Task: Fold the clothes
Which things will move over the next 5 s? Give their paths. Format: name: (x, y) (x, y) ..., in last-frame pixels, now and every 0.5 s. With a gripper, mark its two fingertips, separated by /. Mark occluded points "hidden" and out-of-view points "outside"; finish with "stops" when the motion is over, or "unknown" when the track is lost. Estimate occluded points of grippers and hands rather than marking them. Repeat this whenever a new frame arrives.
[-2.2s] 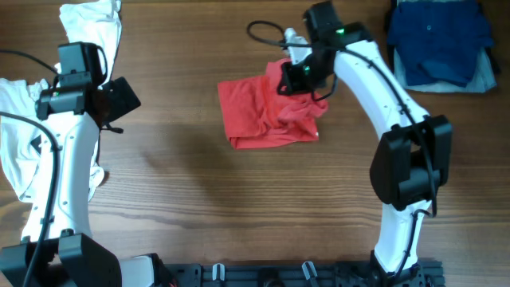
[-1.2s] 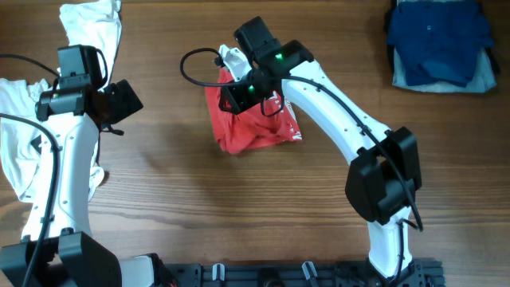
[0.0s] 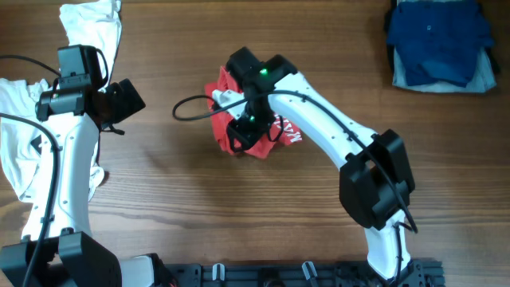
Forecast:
red t-shirt with white lettering: (251, 115) (252, 114) (252, 114) (252, 114) (252, 114) (252, 114) (252, 114) (252, 114) (253, 112) (256, 107) (285, 89)
robot's right gripper: (233, 150)/(242, 142) (228, 97)/(247, 81) (233, 91)/(248, 78) (240, 83)/(240, 83) (237, 82)/(240, 80) (238, 83)/(239, 83) (218, 103)/(218, 103) (217, 100)/(230, 90) (263, 97)/(279, 93) (265, 113)/(280, 108) (305, 82)/(321, 80)

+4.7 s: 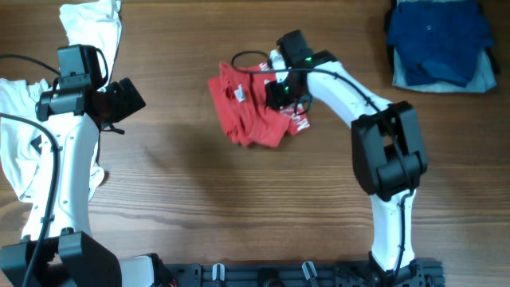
red t-shirt with white lettering: (257, 104) (304, 78) (304, 78) (298, 81) (295, 86) (299, 87) (301, 88) (301, 87) (301, 86) (323, 48) hidden
robot's right gripper: (272, 101)/(288, 97) (309, 67)/(330, 66) (266, 62)/(299, 58) (264, 80)/(293, 75) (259, 90)/(292, 82) (267, 88)/(301, 80) (255, 87)/(289, 79) (259, 92)/(286, 86) (276, 86)/(278, 86) (321, 25)/(324, 24) outside

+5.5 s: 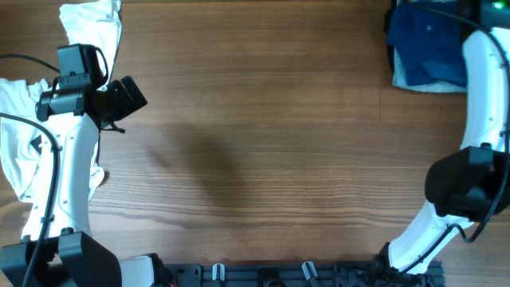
robot's right gripper: outside outside (448, 18)/(455, 15) (367, 26)/(396, 8) outside (438, 3)/(476, 8) (421, 17)/(454, 23) outside outside outside/(451, 41) outside

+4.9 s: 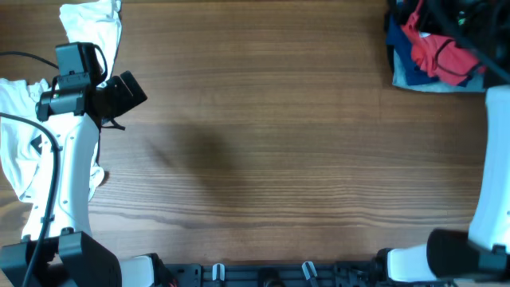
robot's left gripper: (99, 113)/(135, 91) (99, 113)/(136, 91) (99, 113)/(136, 92) (99, 113)/(136, 92) (99, 113)/(136, 92) (99, 113)/(136, 92) (99, 113)/(136, 92) (94, 108)/(131, 86) (91, 106)/(132, 89) (110, 143)/(150, 134) (112, 150)/(152, 142)
robot's right gripper: outside (350, 80)/(390, 73) (338, 144)/(378, 129) (342, 153)/(381, 143) (351, 151)/(392, 143) stops

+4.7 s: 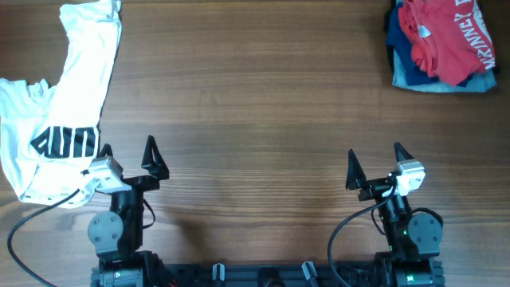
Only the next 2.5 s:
robot's left gripper: (109, 145)/(150, 137) (114, 155)/(154, 147) stops

